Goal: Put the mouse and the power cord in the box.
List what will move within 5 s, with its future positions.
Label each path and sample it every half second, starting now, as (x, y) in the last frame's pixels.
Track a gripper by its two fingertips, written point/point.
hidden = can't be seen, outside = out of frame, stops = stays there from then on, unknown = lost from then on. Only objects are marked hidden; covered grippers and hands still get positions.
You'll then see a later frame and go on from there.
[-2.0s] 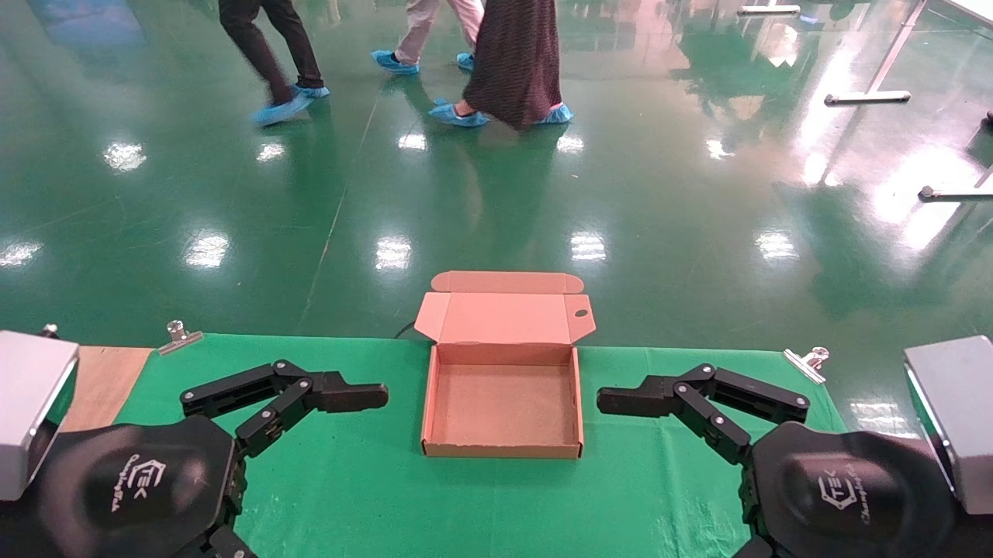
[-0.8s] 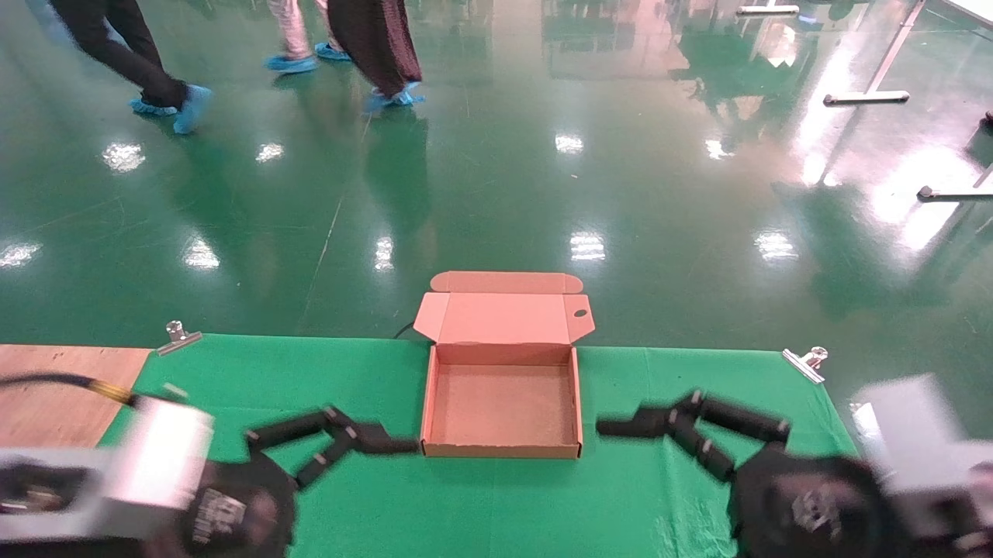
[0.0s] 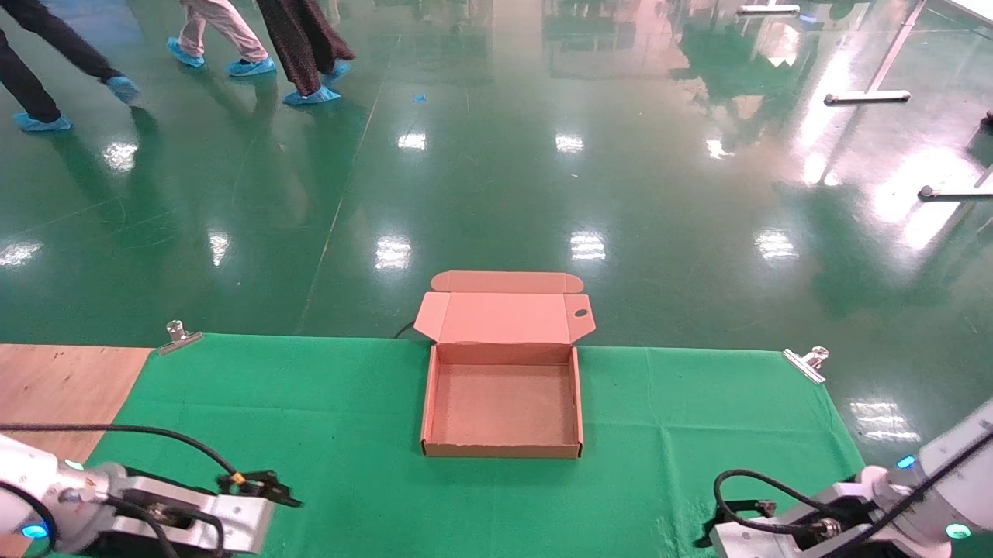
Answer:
black bundled power cord: hidden hidden hidden (168, 556) (168, 556) (168, 556) (168, 556) (195, 535) (262, 481) (347, 404) (481, 268)
black wired mouse: hidden hidden hidden hidden hidden hidden hidden hidden hidden (681, 428) (599, 304)
robot's left gripper: outside/(299, 507) (186, 555)/(217, 490) outside/(185, 494) outside/(163, 515) outside/(172, 526) outside/(171, 522) outside/(172, 531) outside/(169, 545) (197, 531)/(205, 515) (323, 392)/(329, 377) (451, 280)/(455, 264)
robot's right gripper: outside outside/(741, 550) outside outside outside outside outside outside (751, 544)/(747, 537) (687, 380)/(684, 374) (613, 275)/(611, 270)

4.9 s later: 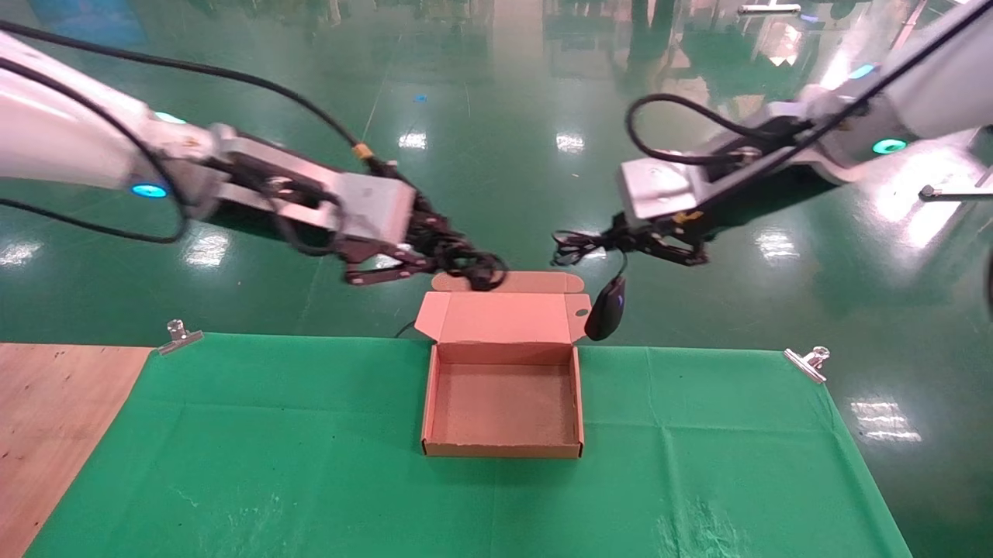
black bundled power cord: (469, 263) (531, 285) (540, 386) (531, 403) (520, 417) stops
black wired mouse: (602, 299) (586, 324) (624, 369) (650, 361) (576, 366) (515, 361) (518, 383) stops
robot's left gripper: (430, 289)/(434, 273) (500, 281)/(502, 267) (511, 365)/(513, 354) (515, 389)/(517, 376) (480, 367)/(477, 340) (401, 354)/(387, 303) (394, 358)/(376, 298) (403, 358)/(381, 295) (413, 361)/(386, 290) (410, 389)/(385, 303) (390, 467)/(378, 354)
robot's right gripper: (622, 281)/(621, 276) (615, 286)/(614, 280) (642, 315)/(640, 309) (647, 326)/(645, 321) (587, 320)/(585, 315) (525, 339)/(524, 335) (520, 391)/(518, 385) (511, 410)/(509, 392) (495, 447)/(501, 398) (506, 464)/(523, 390) (553, 505)/(568, 401)

